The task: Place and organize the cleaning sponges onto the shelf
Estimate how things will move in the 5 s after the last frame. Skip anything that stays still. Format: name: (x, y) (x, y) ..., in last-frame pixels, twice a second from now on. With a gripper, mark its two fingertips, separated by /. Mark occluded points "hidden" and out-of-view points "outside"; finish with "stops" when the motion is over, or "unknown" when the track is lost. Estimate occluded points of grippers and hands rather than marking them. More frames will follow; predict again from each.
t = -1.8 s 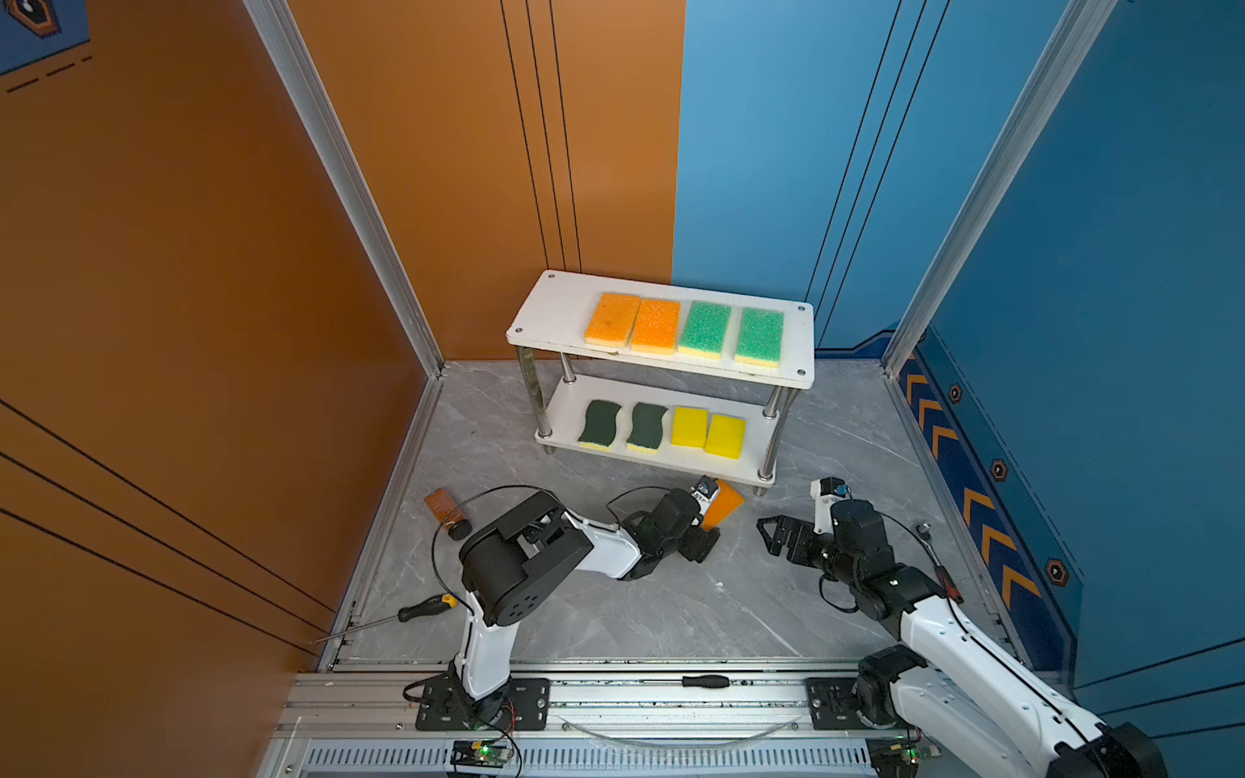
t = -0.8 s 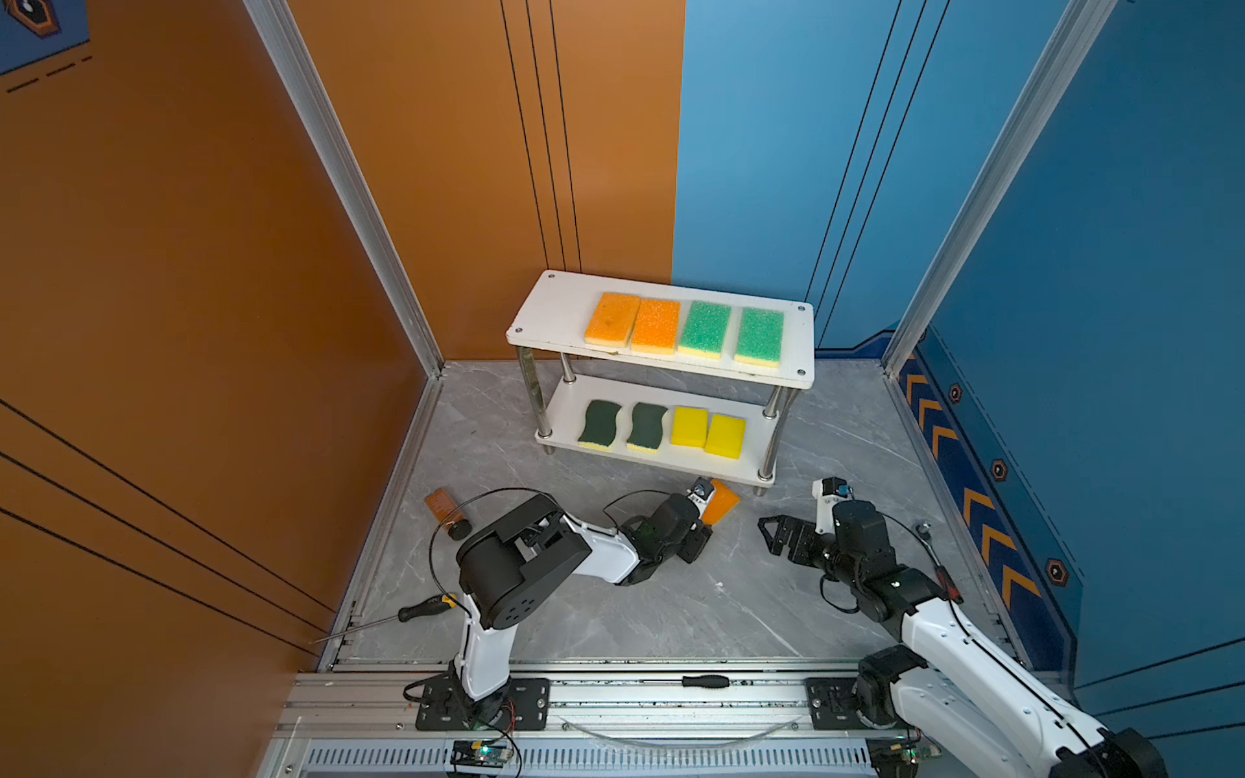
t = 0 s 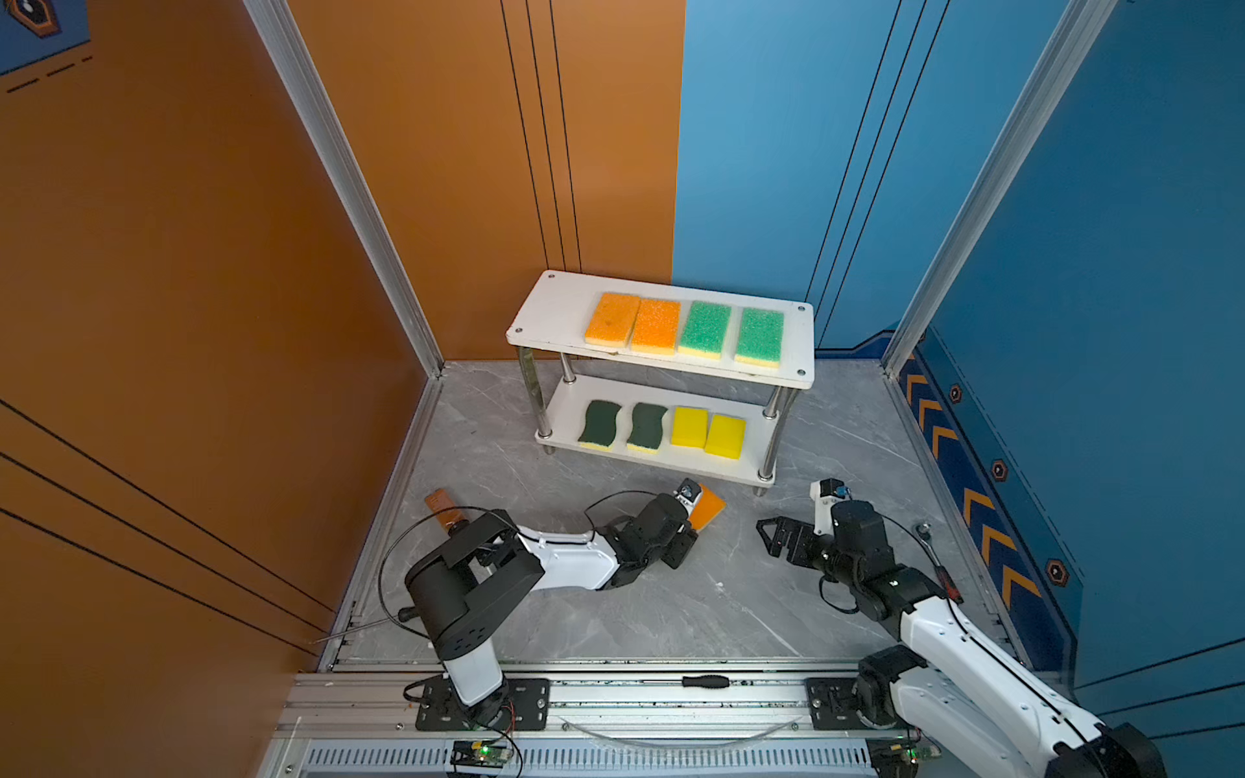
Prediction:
orange sponge: (702, 510) (698, 502) (689, 497) (668, 481) (645, 466) (621, 445) (594, 420) (572, 389) (561, 352) (558, 327) (557, 318)
robot's left gripper: (673, 518)/(694, 534) (666, 510)/(689, 527) (656, 506)/(680, 524) (636, 491)/(663, 510) (608, 475)/(638, 492) (587, 460)/(620, 476) (562, 443)/(598, 458) (536, 410)/(576, 421) (532, 374)/(571, 382) (533, 349)/(571, 355) (529, 338)/(565, 342)
robot's right gripper: (761, 525)/(801, 535) (760, 525)/(800, 535) (758, 524)/(798, 535) (755, 524)/(794, 535) (752, 526)/(791, 537) (750, 527)/(790, 537) (748, 529)/(788, 539) (742, 528)/(781, 537) (735, 525)/(773, 532) stops

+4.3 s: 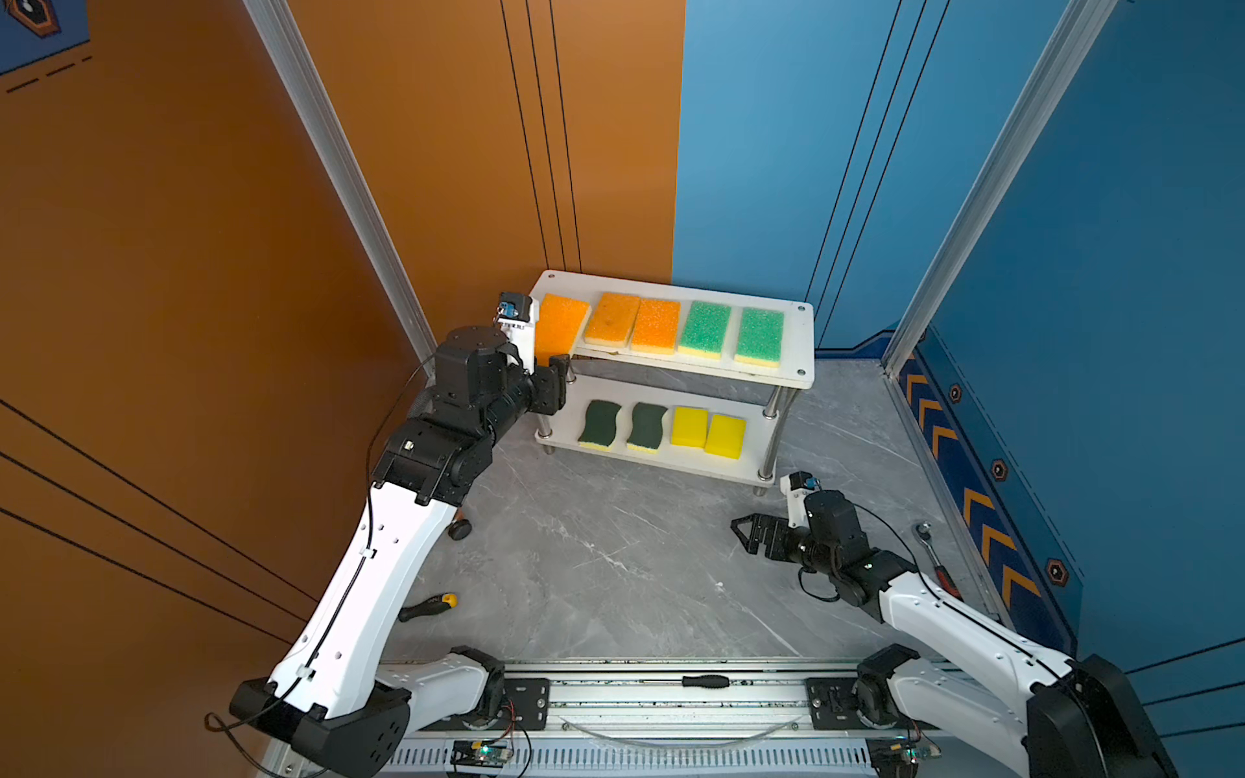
orange sponge: (558, 331) (557, 322) (558, 312) stops
robot's left gripper: (528, 353)/(568, 359) (531, 341)/(568, 345) (533, 335)/(569, 338) (537, 324)/(573, 327) stops

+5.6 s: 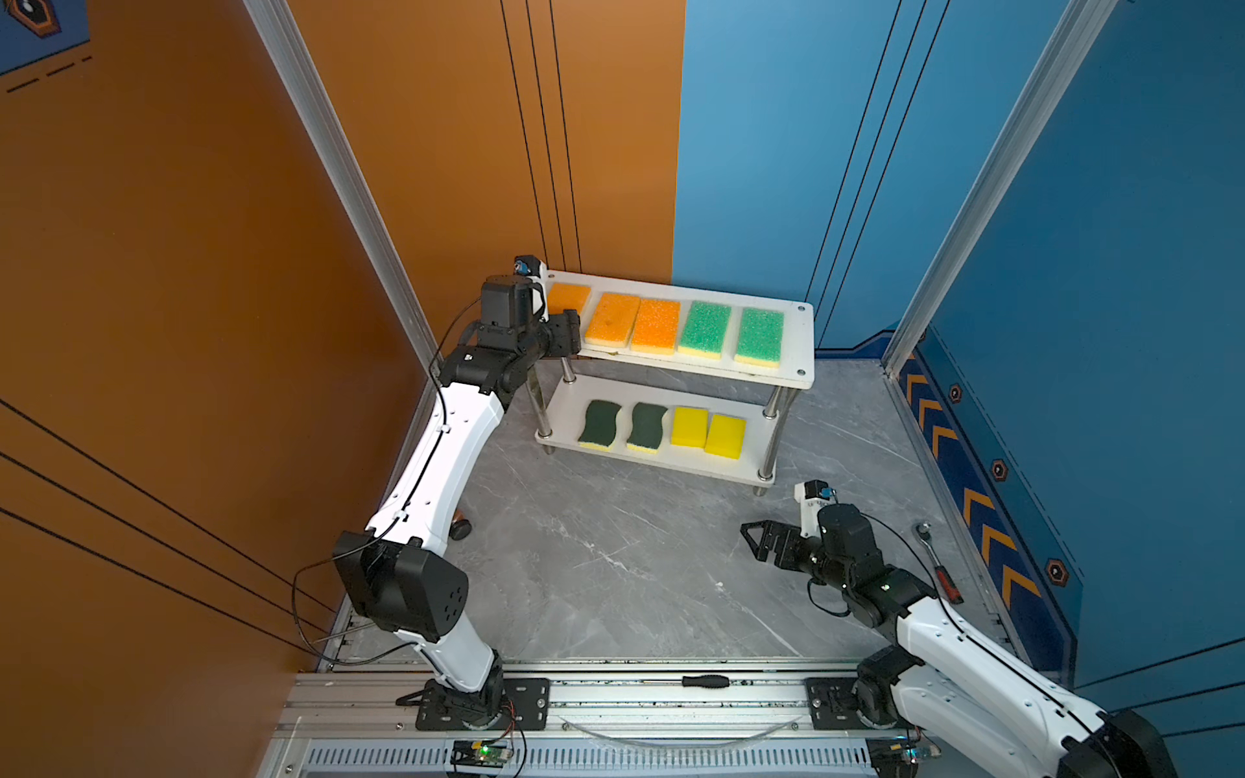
robot's left gripper: (540, 321)/(580, 320) (539, 322)/(579, 321) (529, 319)/(577, 318) (511, 327)/(567, 326) (502, 354)/(559, 354) (503, 401)/(557, 403) (495, 437)/(546, 439) (489, 458)/(538, 458) stops
robot's right gripper: (745, 528)/(783, 536) (745, 528)/(783, 536) (746, 526)/(784, 534) (747, 526)/(786, 534) (754, 517)/(797, 519) (769, 499)/(814, 501) (773, 479)/(819, 478) (782, 459)/(828, 460) (793, 464)/(842, 466) stops

